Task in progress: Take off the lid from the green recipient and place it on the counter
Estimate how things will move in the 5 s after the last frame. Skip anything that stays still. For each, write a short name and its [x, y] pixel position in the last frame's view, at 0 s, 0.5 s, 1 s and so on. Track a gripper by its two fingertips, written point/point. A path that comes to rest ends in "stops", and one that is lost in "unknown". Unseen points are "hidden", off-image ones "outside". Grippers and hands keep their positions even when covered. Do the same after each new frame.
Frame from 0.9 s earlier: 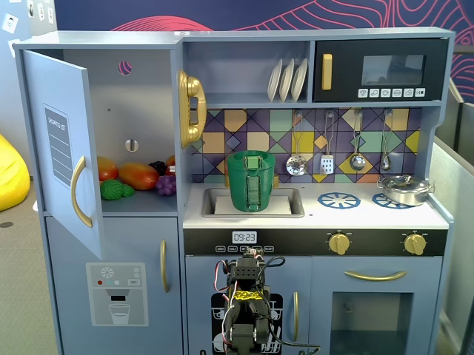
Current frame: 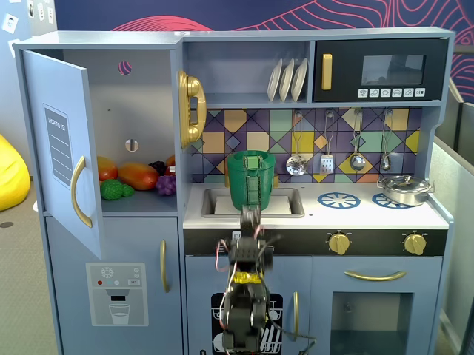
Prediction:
green plastic lid: [251, 160] [251, 160] [251, 160] [251, 160] [252, 158] [256, 143] [307, 171] [338, 192] [336, 203] stops
black robot gripper: [248, 236]/[254, 236] [244, 183]/[256, 183] [243, 169]/[263, 168] [244, 163]/[262, 163] [246, 160]/[261, 160] [250, 149]/[263, 149] [296, 175]/[310, 176] [325, 195]/[338, 196] [323, 204]/[338, 205] [322, 202]/[339, 205] [285, 186]/[297, 188]

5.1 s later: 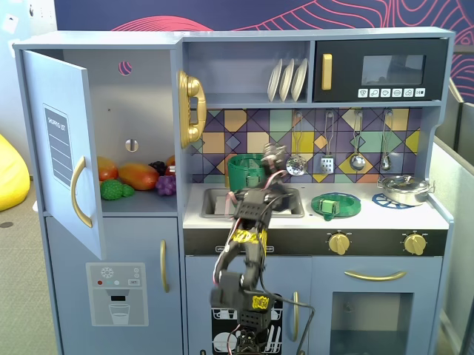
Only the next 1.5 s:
black robot gripper: [276, 182]/[286, 184] [253, 245]/[260, 246] [249, 264]/[254, 264] [248, 271]/[254, 271]

